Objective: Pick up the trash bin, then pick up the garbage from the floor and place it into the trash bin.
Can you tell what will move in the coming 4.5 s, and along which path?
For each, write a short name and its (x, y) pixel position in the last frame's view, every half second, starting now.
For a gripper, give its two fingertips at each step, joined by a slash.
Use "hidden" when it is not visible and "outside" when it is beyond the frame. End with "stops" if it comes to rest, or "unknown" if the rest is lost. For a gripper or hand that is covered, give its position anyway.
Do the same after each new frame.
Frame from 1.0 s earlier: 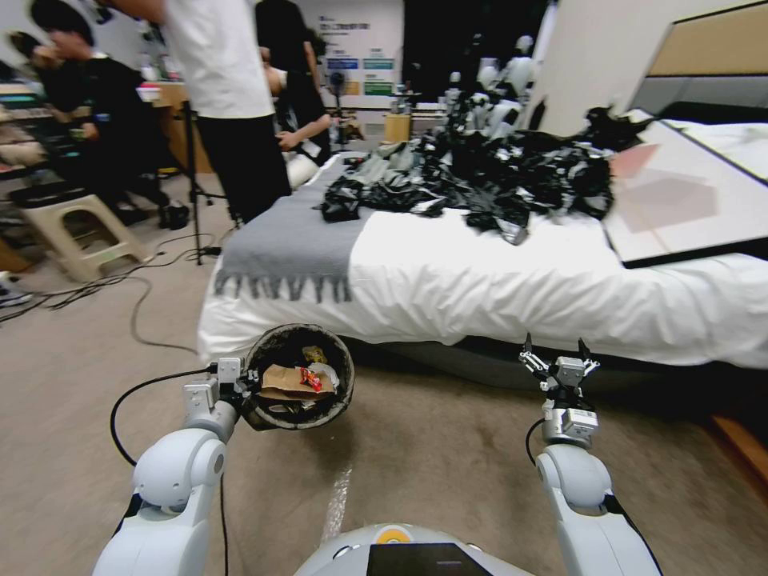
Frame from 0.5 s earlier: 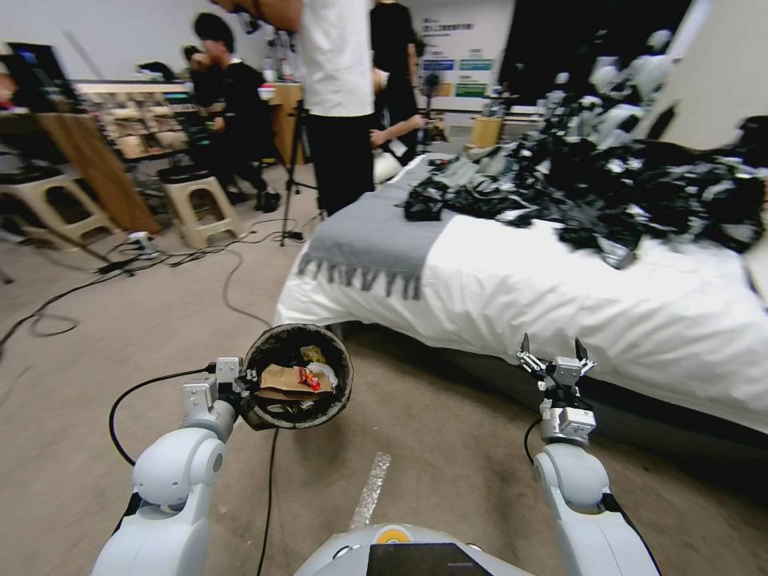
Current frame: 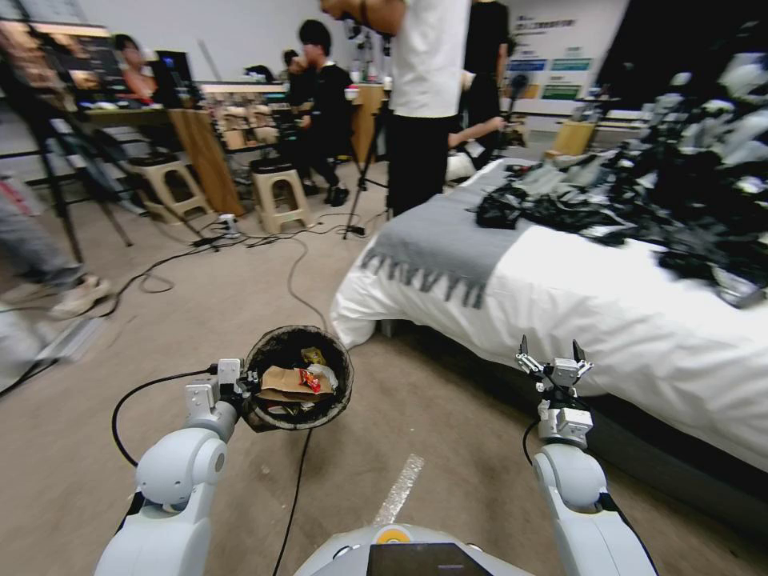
trash bin with black liner: (298, 378) (282, 380) (266, 381) (251, 383) (256, 401) stops
robot's left gripper: (255, 363)/(255, 363) (249, 365)/(249, 365) (217, 365)/(218, 365) (207, 383)/(208, 383) (218, 408)/(218, 407) (212, 416)/(218, 411) (187, 374)/(218, 361) (243, 335)/(288, 339) (239, 356)/(286, 358) (236, 353)/(283, 354)
robot's right gripper: (572, 341)/(523, 337) (570, 342)/(521, 337) (566, 344)/(518, 340) (560, 346)/(513, 342) (560, 349)/(513, 345) (558, 351)/(512, 346) stops

